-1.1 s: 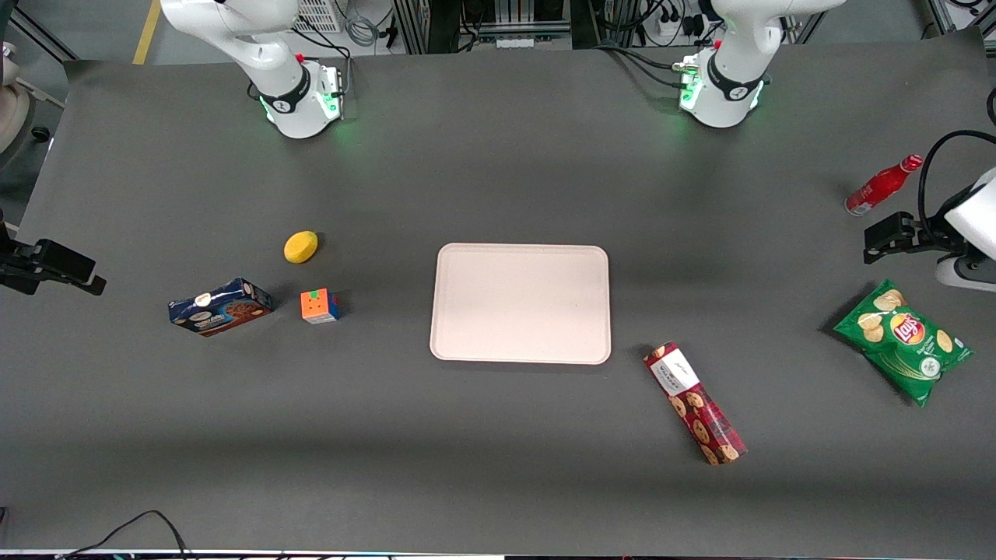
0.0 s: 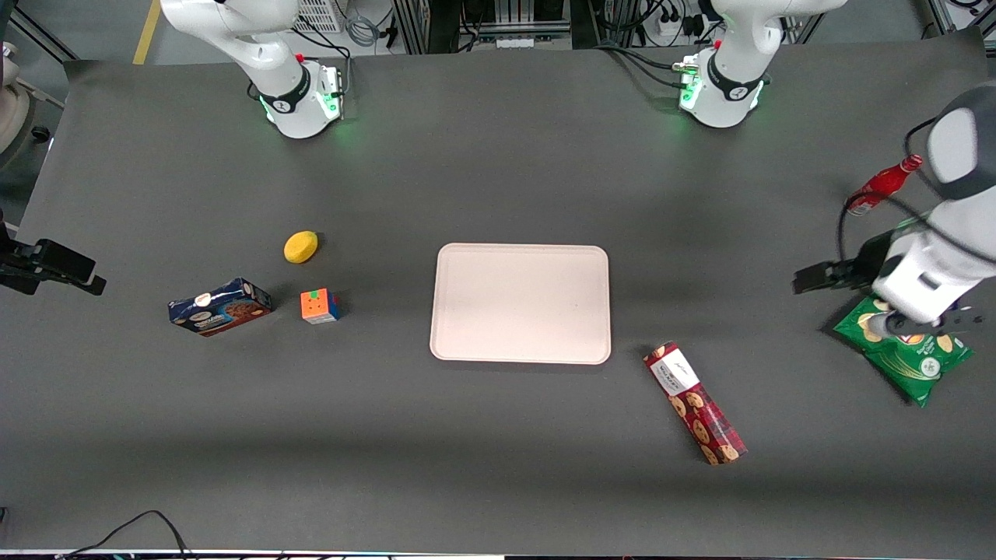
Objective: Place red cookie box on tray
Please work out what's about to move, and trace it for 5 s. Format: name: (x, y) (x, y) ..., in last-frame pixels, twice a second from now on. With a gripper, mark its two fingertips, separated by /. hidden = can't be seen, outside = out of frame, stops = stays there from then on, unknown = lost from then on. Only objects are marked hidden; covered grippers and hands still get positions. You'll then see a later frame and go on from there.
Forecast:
red cookie box: (694, 403) (694, 403) (694, 403) (694, 403) (696, 400) (665, 361) (615, 312) (590, 284) (590, 291) stops
gripper: (797, 287)/(849, 284) (718, 350)/(760, 332) (687, 386)/(724, 366) (680, 398)/(708, 382) (692, 395)/(698, 392) (660, 353)/(665, 353) (612, 303)/(617, 303) (585, 273)/(590, 274) (585, 285)/(590, 286) (584, 287)/(593, 287) (591, 306)/(634, 309)

